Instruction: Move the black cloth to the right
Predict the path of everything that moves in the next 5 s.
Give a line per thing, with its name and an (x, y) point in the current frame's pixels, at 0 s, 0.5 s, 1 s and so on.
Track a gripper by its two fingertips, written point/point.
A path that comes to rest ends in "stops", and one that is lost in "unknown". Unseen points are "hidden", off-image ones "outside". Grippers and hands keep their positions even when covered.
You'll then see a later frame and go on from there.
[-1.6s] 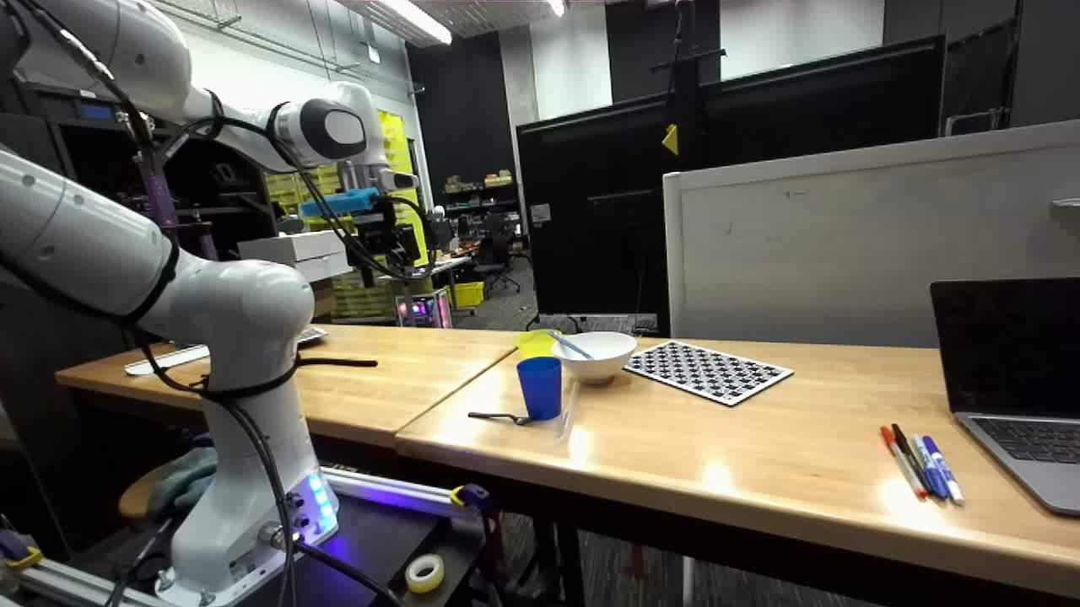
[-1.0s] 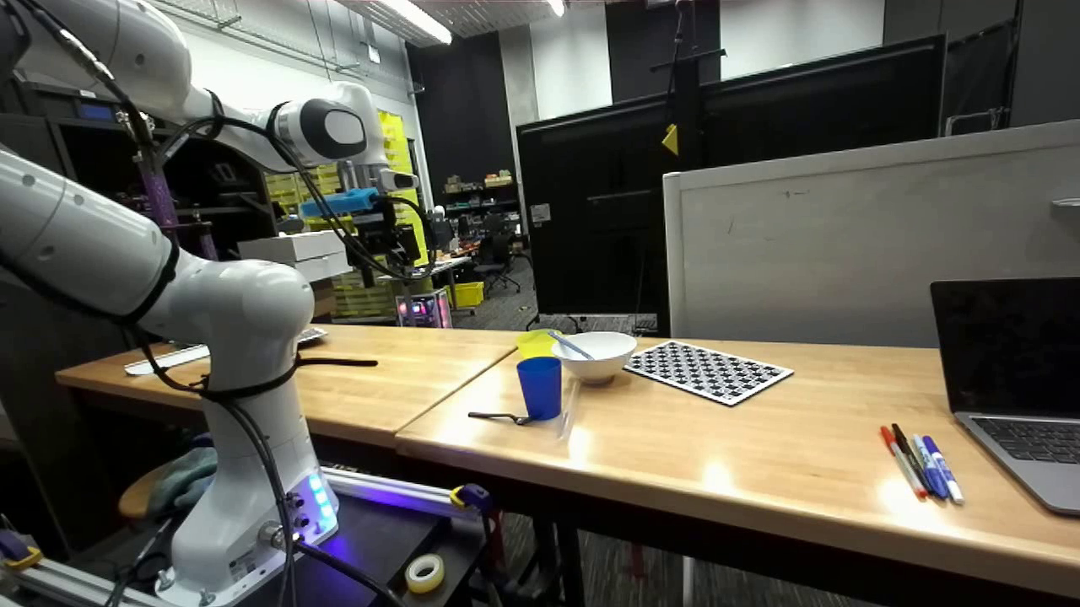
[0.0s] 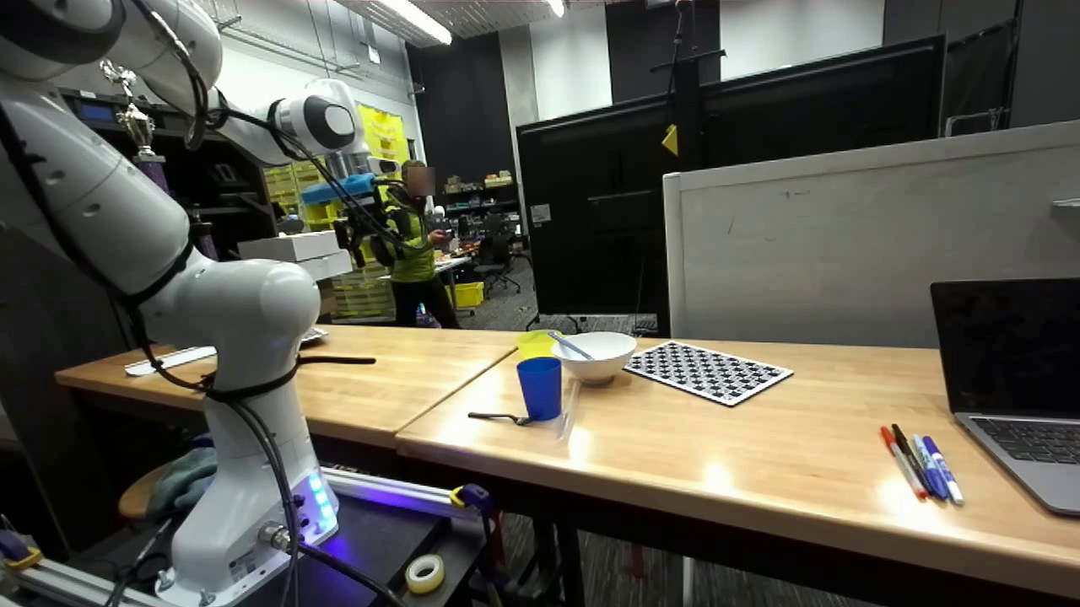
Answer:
gripper: (401, 262)/(364, 269) (378, 264)/(343, 270) (337, 273)/(302, 276) (320, 285)/(286, 287) (307, 303)/(272, 304) (287, 306)/(251, 305) (290, 321)/(254, 321) (304, 332)/(270, 331) (290, 335)/(256, 330) (288, 346)/(255, 342) (297, 354)/(267, 349)

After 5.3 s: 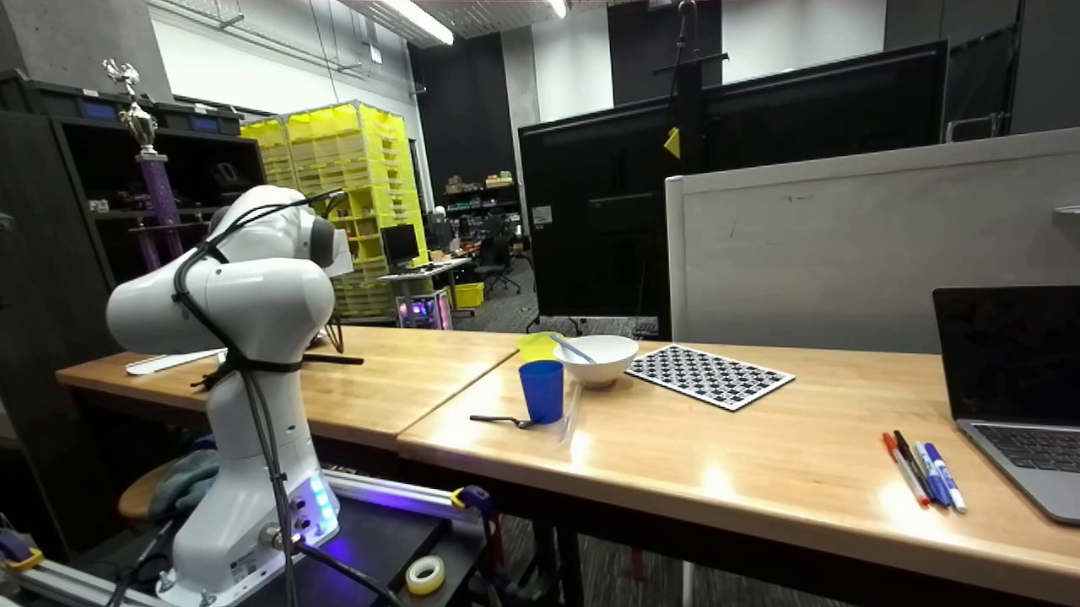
black cloth: (248, 373) (251, 371) (257, 370) (267, 368) (277, 365) (289, 364) (302, 367) (316, 373) (328, 382) (342, 392) (358, 395)
gripper: (302, 352)/(280, 349) (296, 349)/(291, 348) (303, 350)/(301, 350) (313, 351)/(312, 351) (322, 353)/(321, 352) (332, 356)/(330, 356) (342, 360)/(341, 360) (357, 365)/(355, 366) (370, 375)/(369, 375) (393, 384)/(391, 384) (429, 375)/(415, 378)

